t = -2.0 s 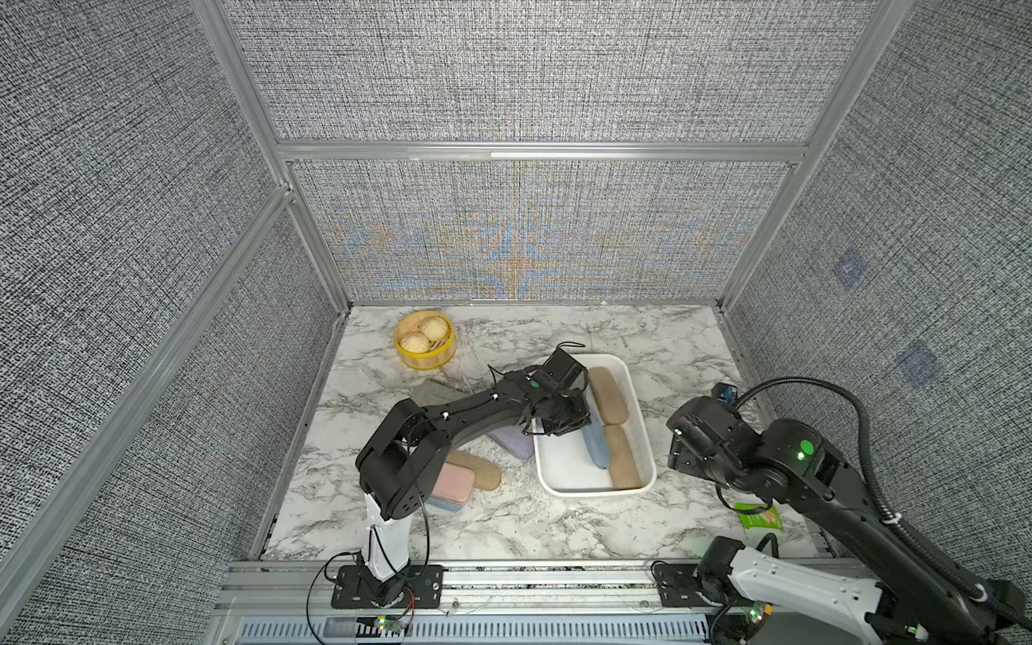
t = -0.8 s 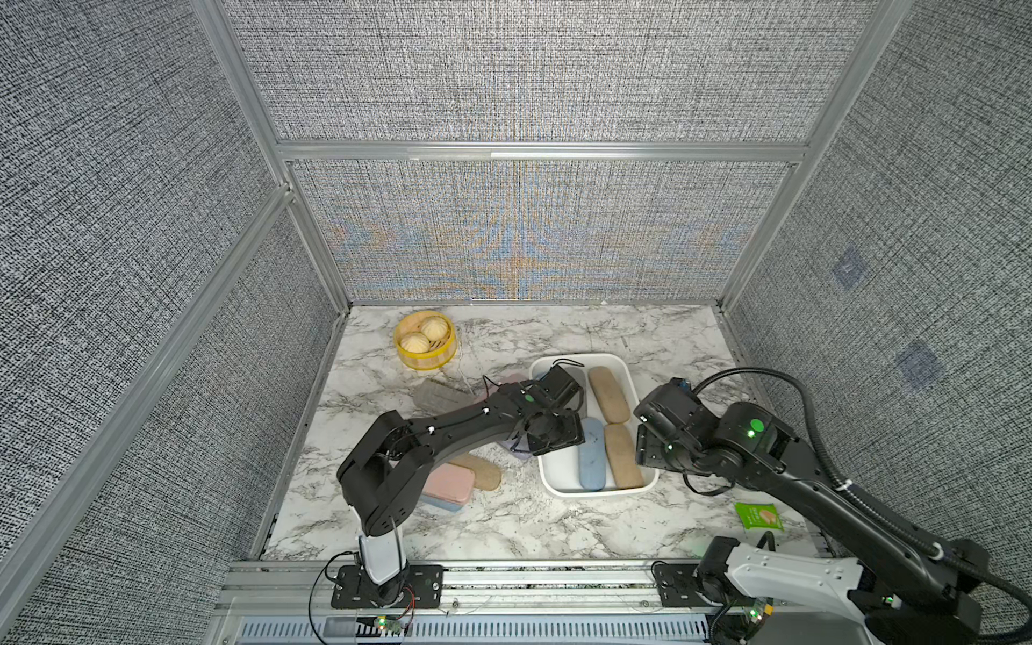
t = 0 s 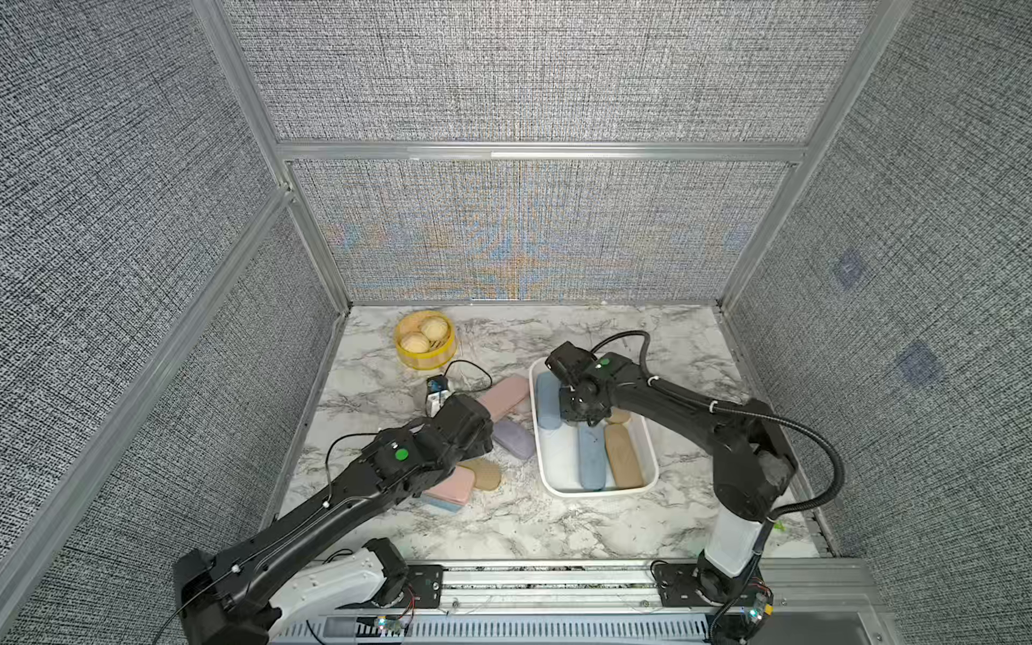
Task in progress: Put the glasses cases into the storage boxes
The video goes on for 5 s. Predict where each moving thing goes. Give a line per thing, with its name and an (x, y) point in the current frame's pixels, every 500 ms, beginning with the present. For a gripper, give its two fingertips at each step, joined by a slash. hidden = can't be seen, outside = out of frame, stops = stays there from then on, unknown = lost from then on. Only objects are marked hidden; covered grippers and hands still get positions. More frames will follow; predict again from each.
purple glasses case: (508, 437) (508, 437) (508, 437) hidden (508, 437) (507, 438) (508, 445) (541, 457) (560, 461) stops
robot's left gripper: (450, 434)/(484, 425) (422, 448)/(464, 432) (411, 452)/(455, 434) (412, 461)/(448, 437) (410, 467)/(443, 441) (409, 475)/(442, 448) (407, 471)/(440, 443) (407, 458)/(440, 434) (415, 456)/(447, 434) stops
robot's right gripper: (572, 413)/(584, 412) (571, 429)/(579, 428) (541, 420)/(562, 416) (488, 446)/(514, 432) (483, 441)/(509, 425) (488, 443)/(513, 426) (483, 446)/(501, 435) (521, 450)/(544, 443) (542, 458)/(565, 456) stops

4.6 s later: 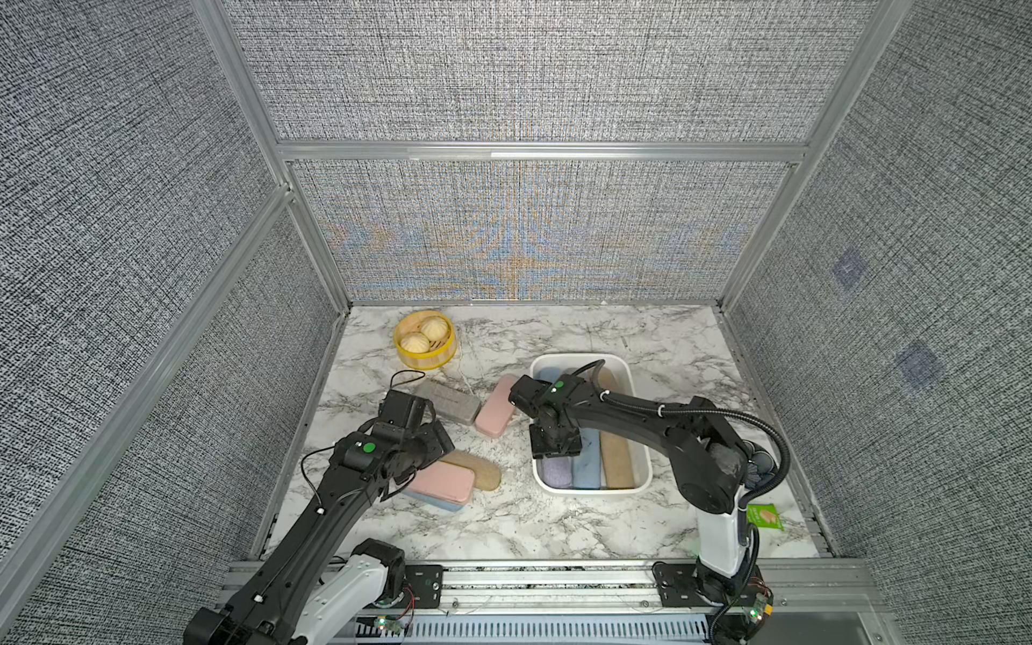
robot's left gripper: (415, 461)/(447, 440) (415, 461)/(447, 440) (415, 461)/(448, 440) (416, 463)/(449, 441) (422, 450)/(459, 427) (431, 417)/(464, 393) (437, 415)/(465, 389) (439, 421)/(462, 400) (435, 405)/(458, 386) (439, 420)/(467, 402) (444, 407)/(465, 394)
robot's right gripper: (541, 456)/(562, 454) (535, 457)/(566, 455) (544, 480)/(577, 479) (556, 499)/(590, 498) (552, 491)/(588, 489) (566, 472)/(604, 470) (572, 472)/(611, 470) (586, 466)/(624, 466) (600, 455)/(637, 458) stops

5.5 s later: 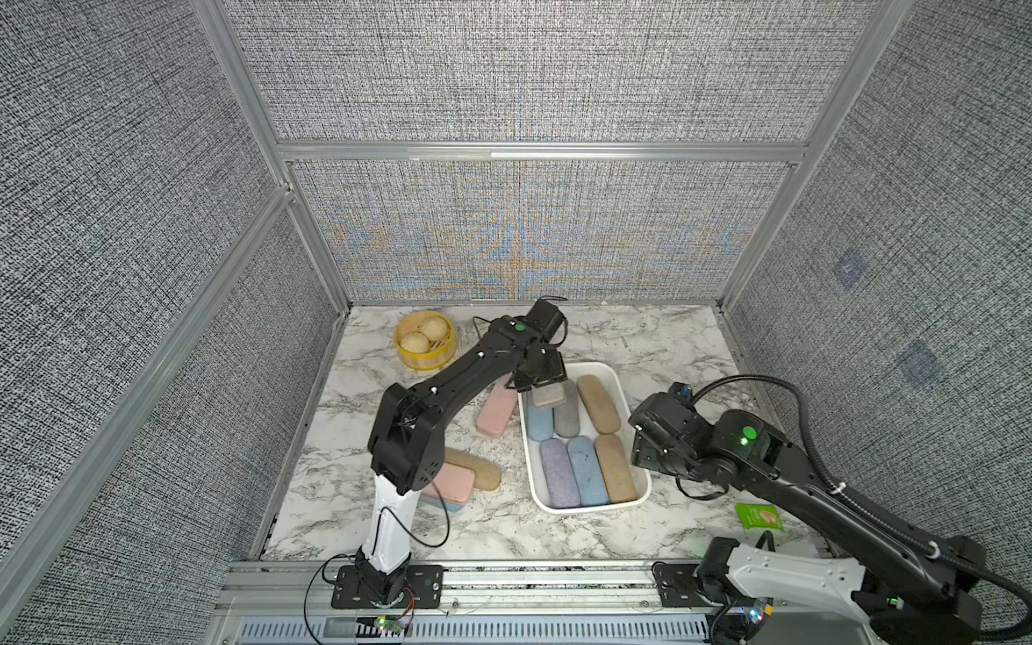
grey rectangular glasses case: (543, 382) (566, 389) (572, 406) stops
robot's left gripper: (534, 385)/(560, 377) (557, 393)/(582, 386) (564, 411)/(590, 405) (561, 415)/(587, 410) (558, 412)/(597, 403) (503, 379)/(547, 369) (382, 435)/(424, 409) (379, 442)/(413, 411) (374, 457)/(405, 424) (370, 468)/(400, 432) (380, 466)/(410, 434)
robot's right gripper: (635, 447)/(671, 456) (656, 461)/(692, 473) (652, 460)/(688, 471) (653, 462)/(689, 473) (644, 456)/(681, 465) (566, 448)/(601, 442) (453, 486)/(478, 461) (453, 472)/(479, 444) (456, 479)/(478, 451) (457, 458)/(482, 436) (454, 476)/(477, 452)

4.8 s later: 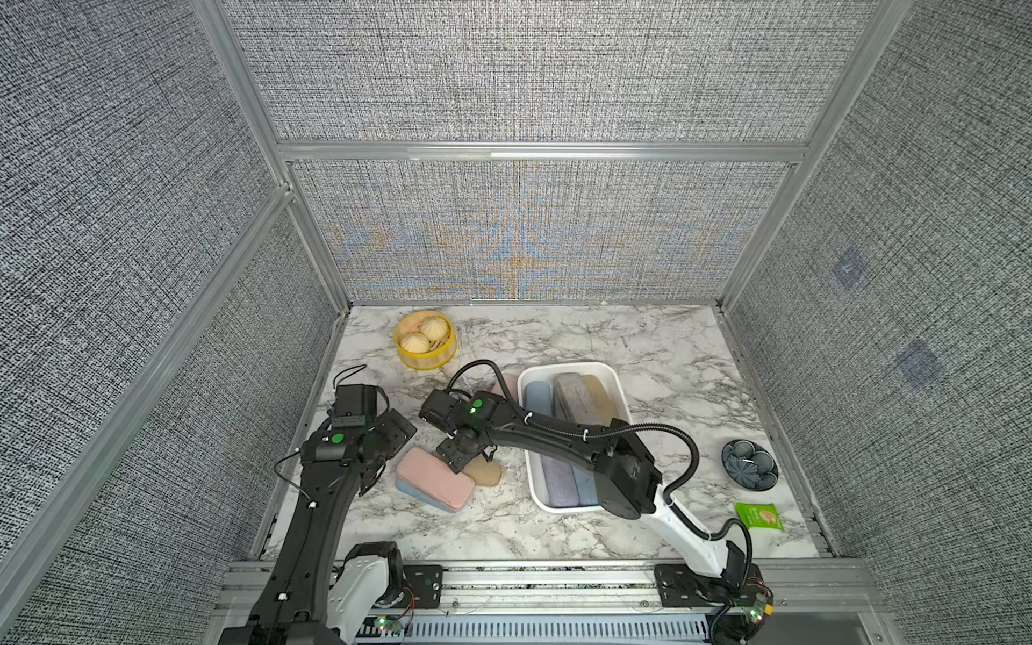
tan glasses case: (469, 466) (472, 472) (480, 463) (540, 435) (591, 414) (602, 408) (606, 411) (601, 407) (597, 403) (597, 403) hidden
pink glasses case: (435, 479) (429, 485) (429, 485) (429, 485) (446, 479) (459, 474) (460, 474) (460, 474) (461, 474) (461, 474) (469, 468)
robot's left gripper: (377, 462)/(406, 429) (382, 468)/(412, 435) (383, 472)/(413, 439) (400, 489)/(427, 459) (429, 479)/(451, 449) (428, 470)/(454, 442) (404, 494)/(438, 460) (416, 506)/(447, 472) (422, 503)/(450, 473) (407, 515)/(436, 486) (422, 502)/(453, 469)
robot's right gripper: (452, 461)/(476, 440) (460, 484)/(483, 460) (467, 469)/(484, 454) (523, 432)/(545, 421) (579, 422)/(603, 415) (593, 407)/(613, 397) (594, 417)/(615, 409) (581, 407)/(609, 402) (582, 400)/(615, 394) (585, 425)/(618, 417) (568, 436)/(600, 426)

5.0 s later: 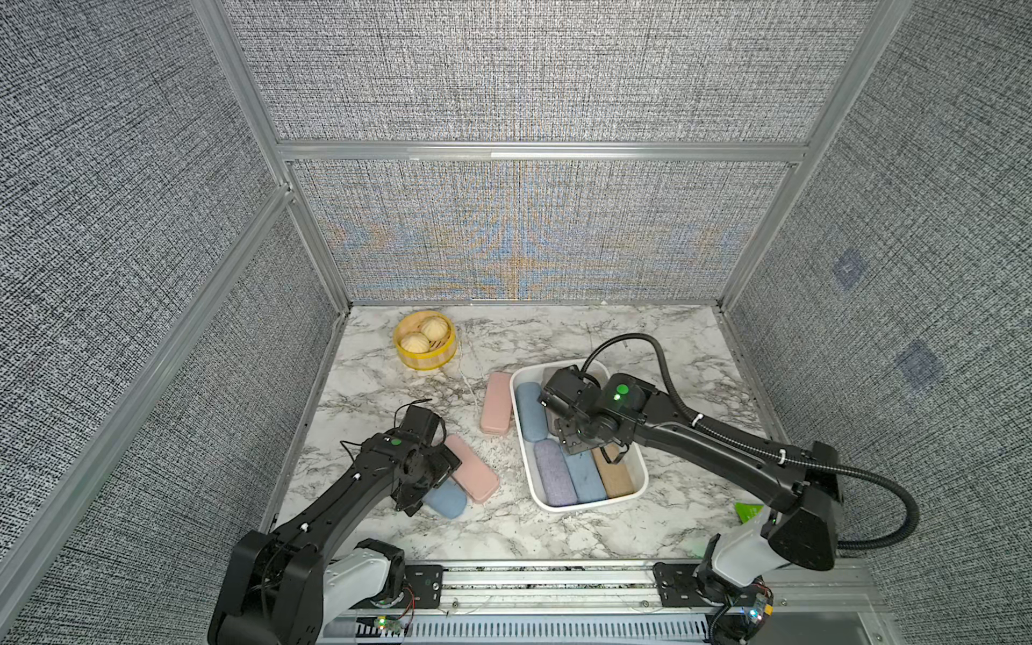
blue glasses case: (439, 490) (437, 492) (432, 495) (430, 495) (440, 463) (473, 427) (515, 411) (533, 405) stops
robot's left gripper: (422, 502)/(453, 469) (419, 504)/(448, 476) (412, 511)/(442, 484) (416, 500)/(436, 483) (417, 482)/(439, 466) (488, 400)/(511, 390) (522, 399)/(544, 393) (523, 404)/(545, 398) (518, 401)/(547, 394) (479, 415)/(514, 408) (456, 435)/(494, 425)
robot's right gripper: (568, 436)/(600, 426) (567, 435)/(598, 425) (570, 436)/(601, 427) (581, 434)/(612, 425) (609, 431)/(642, 428) (630, 442)/(662, 448) (635, 445)/(667, 451) (638, 447)/(669, 454) (615, 451)/(648, 454) (584, 490)/(612, 487) (556, 502)/(583, 498)

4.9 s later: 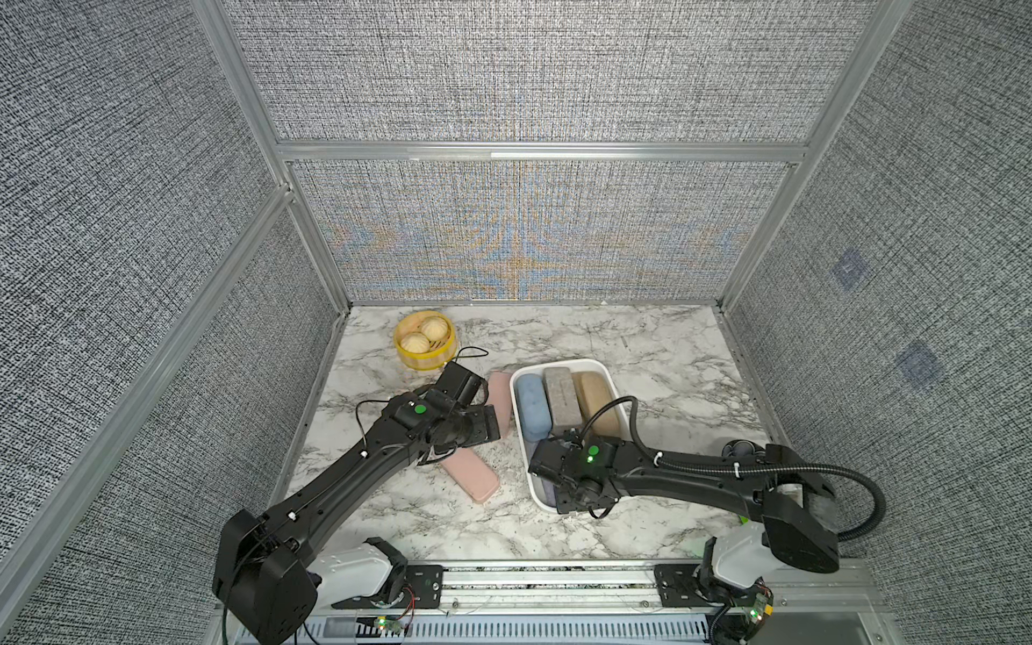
pink glasses case: (497, 403) (497, 403) (497, 403) hidden hidden hidden (609, 468) (620, 471) stops
robot's left gripper: (459, 437)/(496, 427) (422, 434)/(466, 418) (382, 455)/(425, 431) (381, 464)/(424, 439) (385, 468)/(427, 443) (392, 463)/(432, 439) (421, 458)/(455, 436) (427, 466)/(459, 442) (426, 469)/(459, 445) (423, 478)/(457, 453) (434, 484)/(470, 460)
robot's right gripper: (564, 502)/(591, 498) (519, 471)/(549, 464) (462, 436)/(499, 429) (474, 424)/(511, 427) (482, 420)/(511, 421) (481, 412)/(507, 408) (574, 471)/(604, 466) (610, 492)/(640, 494) (601, 476)/(630, 477) (604, 482)/(636, 482) (602, 463)/(642, 463)

